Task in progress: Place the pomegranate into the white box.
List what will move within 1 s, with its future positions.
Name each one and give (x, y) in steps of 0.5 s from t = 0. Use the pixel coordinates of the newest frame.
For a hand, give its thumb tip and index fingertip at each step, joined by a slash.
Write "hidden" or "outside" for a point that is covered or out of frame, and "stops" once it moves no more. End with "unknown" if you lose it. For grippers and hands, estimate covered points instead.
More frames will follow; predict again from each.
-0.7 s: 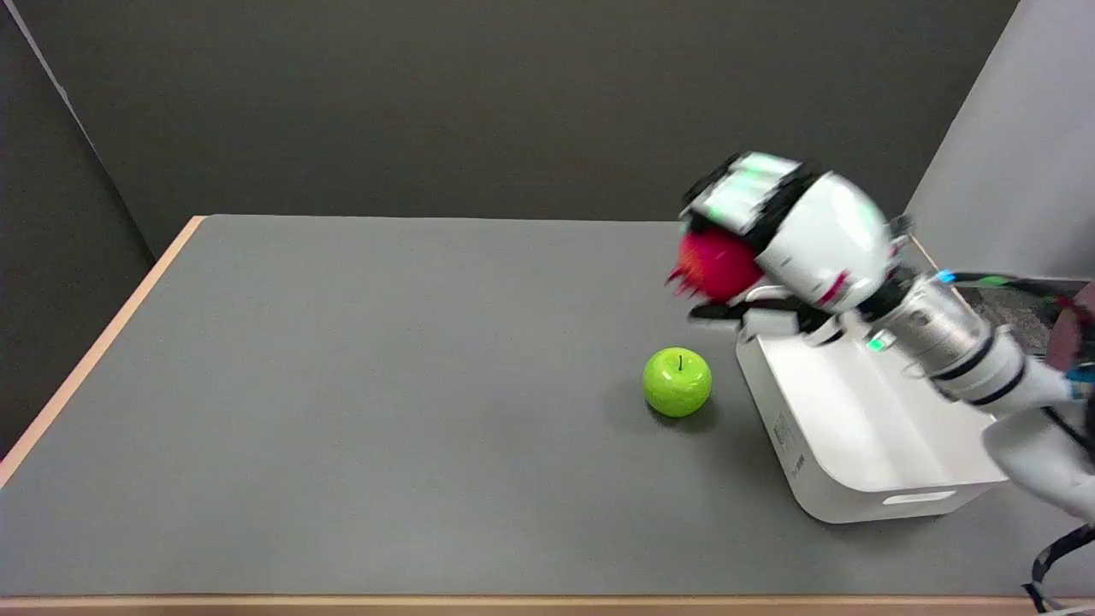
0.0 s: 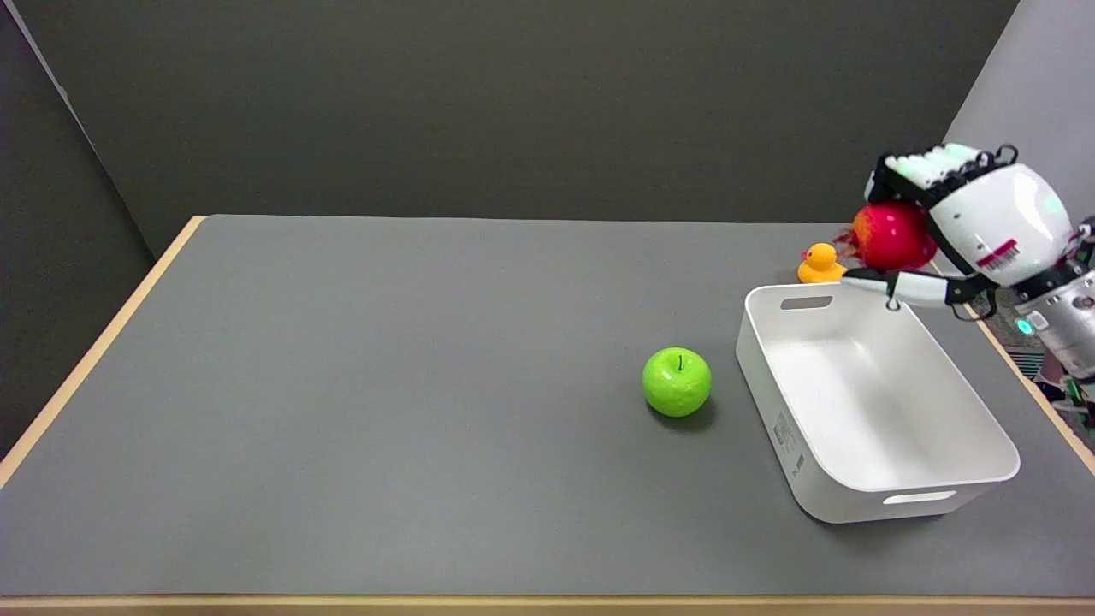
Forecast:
red pomegranate: (893, 234) (892, 282) (870, 343)
white five-fingered robot hand: (845, 277)/(873, 204) (853, 311)/(857, 233) (863, 315)/(873, 204)

